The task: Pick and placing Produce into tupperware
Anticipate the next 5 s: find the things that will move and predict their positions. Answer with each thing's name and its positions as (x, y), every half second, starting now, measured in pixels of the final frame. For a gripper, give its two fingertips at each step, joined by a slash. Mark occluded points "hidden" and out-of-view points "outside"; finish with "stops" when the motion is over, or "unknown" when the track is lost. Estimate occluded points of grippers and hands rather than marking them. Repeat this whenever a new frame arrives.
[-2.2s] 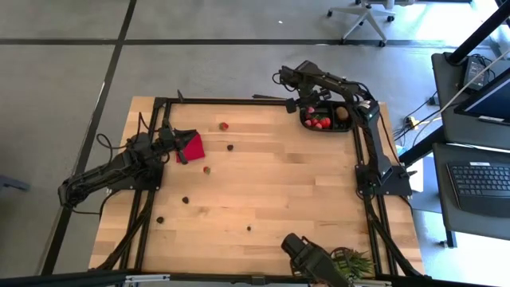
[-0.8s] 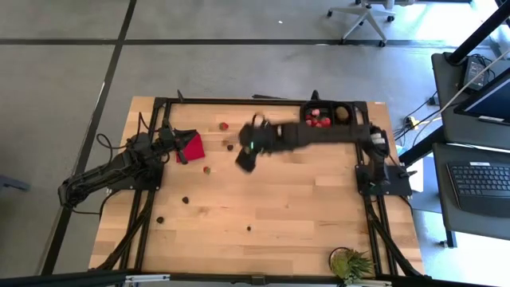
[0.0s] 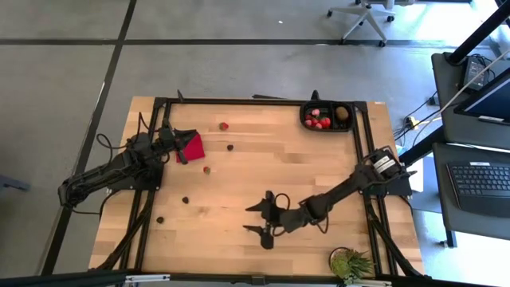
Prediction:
robot's right gripper: (243, 226)/(245, 210) (243, 232)/(245, 216) (246, 236)/(247, 220) (247, 232)/(248, 223) (248, 230)/(248, 225) (247, 214)/(248, 210) (296, 146)/(299, 144) (335, 119)/(338, 120) (338, 116)/(341, 117) (340, 119)/(343, 120) (339, 119)/(344, 120)

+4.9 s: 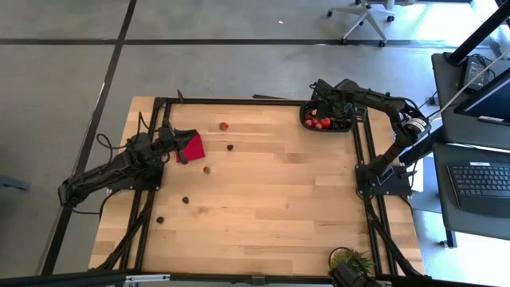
robot's right gripper: (340, 119)/(344, 120) (335, 119)/(346, 120) (294, 102)/(304, 100) (243, 117)/(251, 111) (245, 156)/(252, 147) (260, 160)/(264, 151) (265, 160)/(268, 151) stops

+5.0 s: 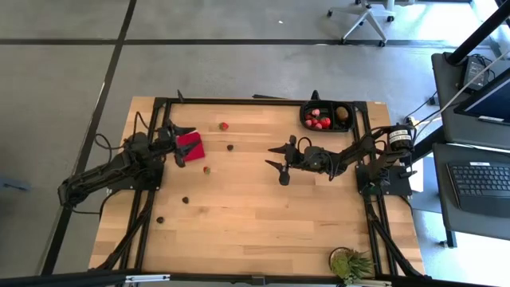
blackberry: (230, 147) (230, 147) (230, 147) (230, 147) (230, 147) (230, 147) (230, 147) (230, 147) (233, 150) (235, 153) (237, 156)
robot's left gripper: (196, 129)/(200, 141) (205, 130)/(208, 141) (223, 140)/(225, 150) (230, 141)/(232, 151) (229, 143)/(232, 152) (231, 145)/(234, 153) (231, 146)/(234, 152) (232, 147)/(233, 151) (237, 150)/(237, 154) (241, 151)/(241, 156) (241, 154)/(241, 160)
robot's right gripper: (265, 160)/(268, 150) (265, 160)/(268, 150) (265, 160)/(268, 150) (265, 160)/(268, 150) (265, 160)/(268, 150) (265, 160)/(268, 150) (265, 160)/(268, 150) (265, 160)/(268, 150) (259, 156)/(261, 149) (243, 160)/(245, 153) (243, 155)/(246, 148)

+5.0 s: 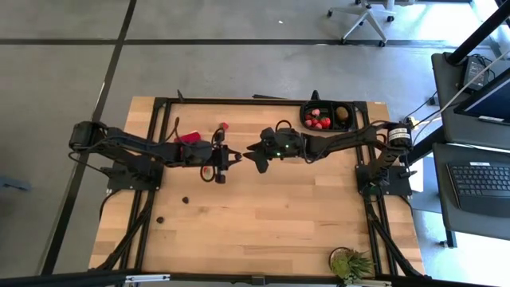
blackberry: (237, 156) (240, 156) (241, 157) (242, 157) (242, 158) (242, 158) (242, 158) (241, 158) (245, 160) (250, 163) hidden
robot's right gripper: (243, 155)/(246, 148) (242, 156)/(245, 150) (240, 160)/(243, 153) (240, 160)/(242, 154) (241, 161)/(242, 156) (241, 159)/(242, 156) (241, 160)/(242, 157) (241, 161)/(242, 158) (241, 160)/(242, 158) (243, 162)/(244, 159) (271, 167)/(274, 164)

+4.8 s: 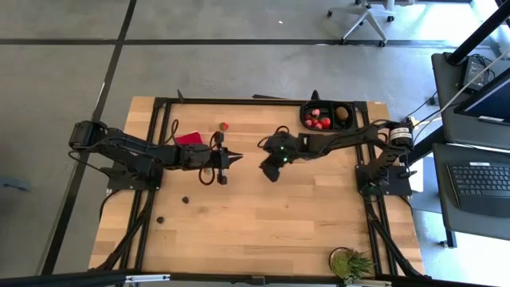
robot's left gripper: (243, 154)/(243, 155) (239, 148)/(240, 155) (236, 147)/(238, 157) (236, 148)/(238, 158) stops
robot's right gripper: (259, 167)/(260, 165) (272, 161)/(275, 155) (278, 154)/(285, 138) (282, 155)/(289, 140) (285, 158)/(290, 146) (286, 155)/(288, 151) (284, 152)/(286, 148) (305, 124)/(308, 121) (333, 104)/(338, 103) (340, 116)/(346, 116) (339, 117)/(347, 116)

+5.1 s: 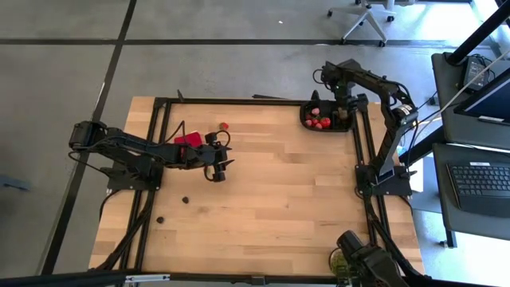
robot's left gripper: (232, 150)/(234, 160) (233, 149)/(234, 159) (233, 153)/(234, 163) (225, 147)/(228, 156) (226, 148)/(229, 162) (212, 157)/(214, 171) (207, 161)/(208, 174) (208, 163)/(208, 177) (207, 166)/(208, 178) (207, 168)/(208, 177) (208, 170)/(208, 175)
robot's right gripper: (339, 118)/(347, 116) (306, 99)/(314, 96) (248, 138)/(251, 131) (246, 158)/(246, 152) stops

